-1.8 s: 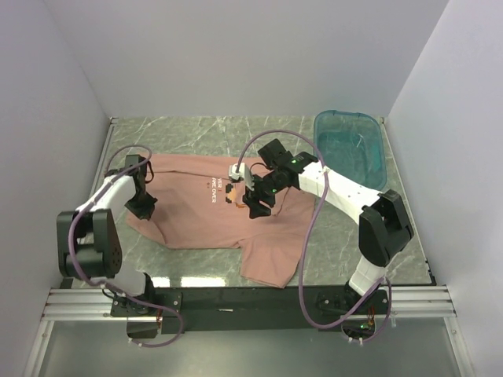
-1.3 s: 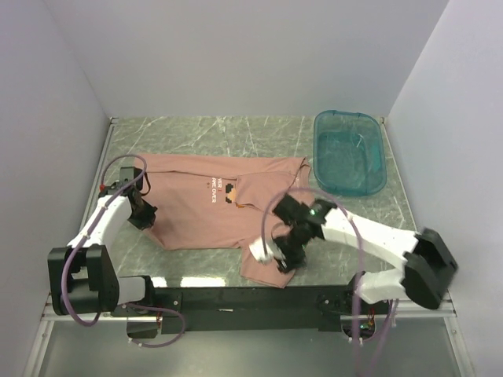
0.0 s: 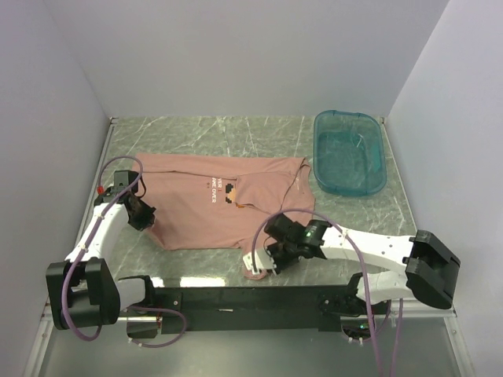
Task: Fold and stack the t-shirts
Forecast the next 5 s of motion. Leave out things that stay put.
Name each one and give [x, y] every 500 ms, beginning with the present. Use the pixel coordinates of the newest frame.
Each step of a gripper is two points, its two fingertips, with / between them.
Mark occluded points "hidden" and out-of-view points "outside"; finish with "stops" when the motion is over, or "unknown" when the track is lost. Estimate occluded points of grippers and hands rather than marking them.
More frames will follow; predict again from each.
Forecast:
pink printed t-shirt: [228, 207] [228, 207] [228, 207] [228, 207] [223, 203] [220, 197] [219, 193] [219, 189] [219, 190] [219, 194] [217, 199]
robot's left gripper: [152, 223]/[152, 223] [152, 221]/[152, 221] [153, 221]/[153, 221] [153, 221]/[153, 221] [145, 219]/[145, 219] [135, 206]/[135, 206] [134, 195]/[134, 195] [131, 188]/[131, 188] [128, 191]/[128, 191] [134, 215]/[134, 215] [125, 231]/[125, 231]
robot's right gripper: [276, 262]/[276, 261] [269, 245]/[268, 236] [271, 254]/[270, 244] [272, 251]/[272, 247] [269, 226]/[269, 226] [272, 188]/[272, 188] [263, 181]/[263, 181] [264, 169]/[264, 169] [273, 169]/[273, 169] [280, 204]/[280, 204] [284, 208]/[284, 208]

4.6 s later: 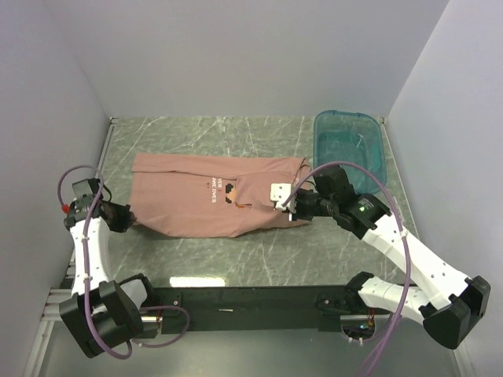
pink printed t-shirt: [219, 196] [217, 199] [216, 196] [216, 193] [217, 189] [217, 188] stops
robot's left gripper: [134, 219]/[134, 219] [127, 234]/[127, 234] [123, 228]/[123, 228] [121, 216]/[121, 216] [127, 202]/[127, 202] [128, 195]/[128, 195] [131, 190]/[131, 190] stops
robot's right gripper: [281, 206]/[281, 206] [283, 208]/[283, 208] [279, 199]/[279, 199] [275, 185]/[275, 185] [278, 177]/[278, 177] [279, 176]/[279, 176] [278, 168]/[278, 168] [270, 161]/[270, 161] [266, 156]/[266, 156] [266, 152]/[266, 152] [270, 165]/[270, 165]

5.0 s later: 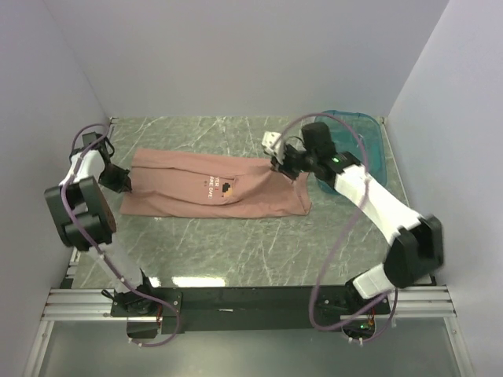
pink printed t-shirt: [216, 185] [222, 194] [226, 202] stops
robot's left gripper: [130, 190]/[130, 190] [130, 213]/[130, 213] [137, 228]/[137, 228] [138, 224]/[138, 224] stops
robot's right gripper: [271, 168]/[271, 168] [286, 223]/[286, 223] [294, 286]/[288, 277] [286, 281]/[280, 271] [286, 294]/[280, 287] [284, 292]/[282, 289] [283, 285]/[283, 285] [284, 269]/[284, 269] [286, 256]/[286, 256] [287, 254]/[287, 254] [287, 251]/[287, 251]

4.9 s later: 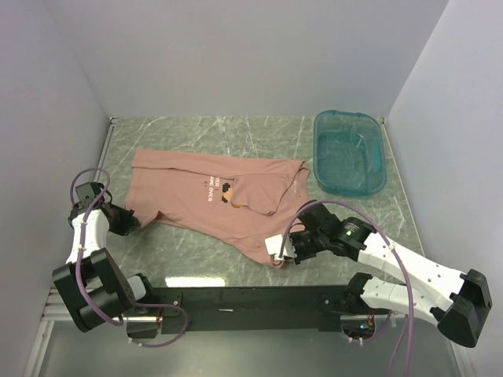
pink printed t-shirt: [226, 200] [225, 200] [224, 198] [221, 196] [218, 194] [217, 192] [217, 191] [217, 190] stops
robot's left gripper: [139, 224]/[139, 224] [139, 224]/[139, 224] [139, 224]/[139, 224] [132, 214]/[132, 214] [127, 208]/[127, 208] [122, 210]/[122, 210] [121, 205]/[121, 205] [119, 194]/[119, 194] [126, 187]/[126, 187] [129, 182]/[129, 182] [132, 180]/[132, 180]
robot's right gripper: [287, 251]/[287, 251] [287, 246]/[287, 246] [287, 238]/[287, 238] [290, 219]/[290, 219] [294, 206]/[294, 206] [297, 199]/[297, 199] [298, 193]/[298, 193] [293, 187]/[293, 187] [293, 185]/[293, 185] [291, 180]/[291, 180] [290, 178]/[290, 178]

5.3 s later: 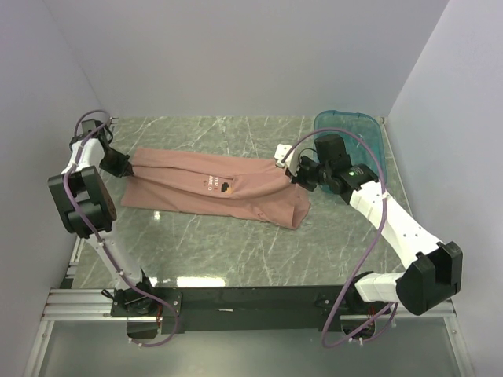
robot's left gripper: [132, 174]/[132, 174] [136, 171]/[136, 171] [137, 171]/[137, 171] [137, 172]/[137, 172] [138, 173]/[139, 172] [129, 167]/[135, 156] [130, 178]/[138, 164] [132, 191]/[143, 178] [134, 195]/[144, 182] [138, 193]/[148, 181] [150, 190]/[159, 181]
robot's right gripper: [292, 177]/[292, 177] [292, 178]/[292, 178] [289, 173]/[289, 173] [286, 169]/[286, 169] [284, 167]/[284, 167] [279, 158]/[279, 158] [276, 150]/[276, 150] [269, 147]/[269, 147] [266, 151]/[266, 151] [273, 153]/[273, 153] [274, 157]/[274, 157]

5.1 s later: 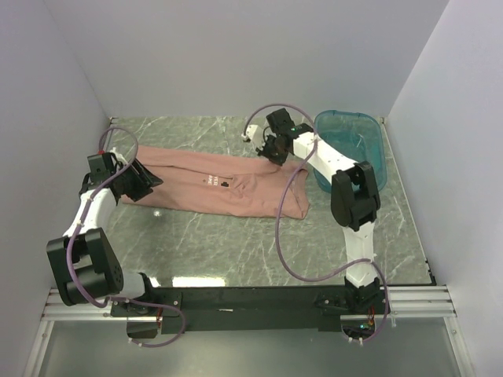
robot's right gripper: [273, 161]/[273, 161] [281, 198]/[281, 198] [285, 214]/[285, 210] [266, 186]/[269, 182] [268, 189]/[273, 185] [270, 189]/[270, 189] [266, 172]/[266, 172] [258, 163]/[258, 163] [252, 158]/[252, 158] [250, 160]/[250, 160] [244, 159]/[244, 159]

